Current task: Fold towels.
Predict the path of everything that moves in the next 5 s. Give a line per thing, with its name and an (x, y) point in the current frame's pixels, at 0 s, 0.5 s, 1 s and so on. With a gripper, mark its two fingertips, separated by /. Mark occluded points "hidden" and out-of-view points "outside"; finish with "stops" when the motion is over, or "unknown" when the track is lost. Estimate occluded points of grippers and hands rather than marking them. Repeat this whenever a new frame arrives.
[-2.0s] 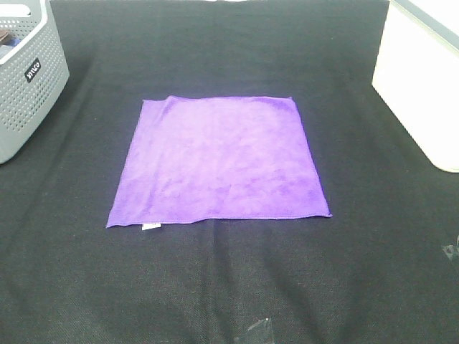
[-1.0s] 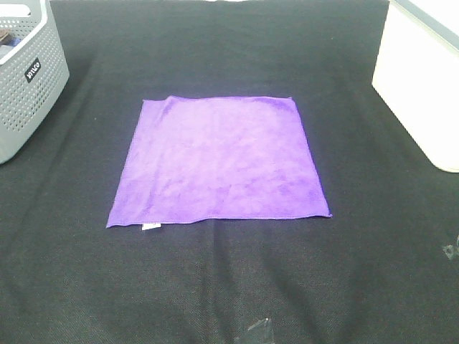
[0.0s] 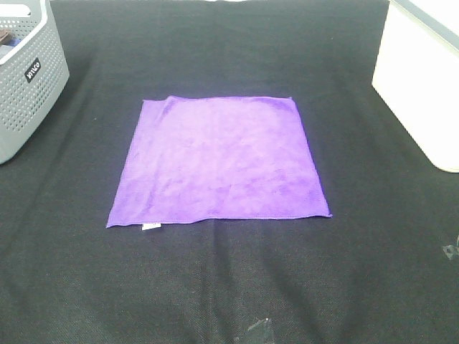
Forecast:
left gripper: outside outside outside outside outside (52, 140)/(1, 147) (70, 146)/(22, 156) (98, 154)/(52, 171) (125, 163)/(82, 185) (142, 165)/(102, 188) (146, 172)/(105, 193)
right gripper: outside outside outside outside outside (392, 130)/(446, 150) (379, 136)/(430, 157) (360, 144)/(407, 167) (340, 153)/(383, 177) (330, 161)/(370, 188) (317, 166)/(355, 192)

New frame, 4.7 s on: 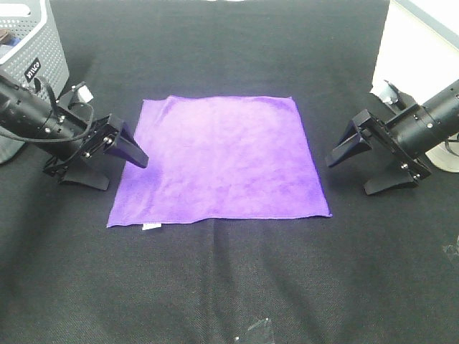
purple towel: (219, 160) (219, 160) (219, 160) (221, 159) (223, 157) (223, 151) (224, 146) (224, 139) (225, 130) stops
left gripper: (146, 165)/(107, 188) (145, 176)/(104, 196) (158, 190)/(116, 203) (164, 206)/(138, 209) (161, 211)/(154, 209) (158, 188)/(152, 186) (155, 166)/(149, 164) (157, 144)/(152, 143) (166, 123)/(161, 123) (169, 121)/(164, 121) (164, 121)/(150, 121)
right gripper: (328, 164)/(366, 192) (312, 167)/(350, 192) (291, 178)/(327, 194) (283, 194)/(305, 200) (286, 199)/(291, 199) (289, 175)/(294, 176) (292, 152)/(296, 153) (293, 131)/(298, 132) (293, 112)/(298, 113) (293, 113)/(297, 114) (294, 109)/(306, 110)

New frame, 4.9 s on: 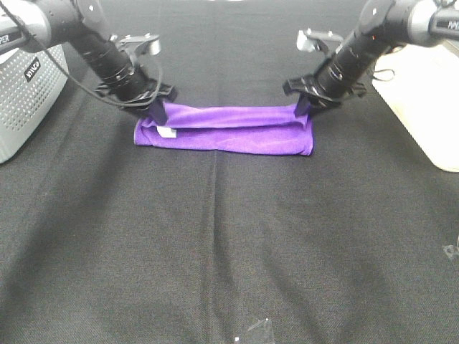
purple towel: (225, 130) (225, 130) (224, 130) (224, 130) (224, 130) (228, 130) (215, 128) (204, 124) (218, 125) (229, 129) (240, 132)
left gripper: (164, 123)/(159, 123) (162, 116)/(126, 115) (148, 103)/(114, 109) (150, 117)/(118, 126) (171, 124)/(140, 131) (174, 129)/(156, 133) (155, 123)/(148, 124) (158, 103)/(152, 104) (204, 98)/(199, 99) (245, 104)/(239, 106) (296, 106)/(291, 110)
right gripper: (296, 114)/(301, 115) (287, 94)/(319, 97) (283, 83)/(317, 90) (285, 83)/(320, 90) (287, 84)/(322, 90) (288, 84)/(324, 91) (308, 89)/(347, 91) (341, 104)/(387, 99) (351, 113)/(398, 110) (350, 110)/(397, 106) (356, 82)/(406, 80)

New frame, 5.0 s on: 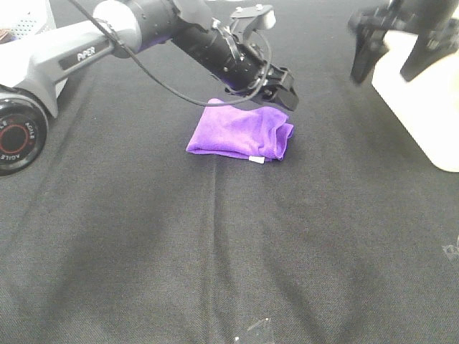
left gripper: (296, 106)/(291, 110) (242, 78)/(237, 82) outside outside outside outside outside outside outside outside outside
right gripper: (356, 82)/(406, 80) (360, 78)/(410, 75) (331, 77)/(372, 74) (282, 95)/(305, 94) (248, 127)/(253, 129) (252, 133)/(257, 135) (262, 139)/(267, 141) (267, 138)/(272, 140) (275, 104)/(280, 106) (281, 72)/(286, 74) outside

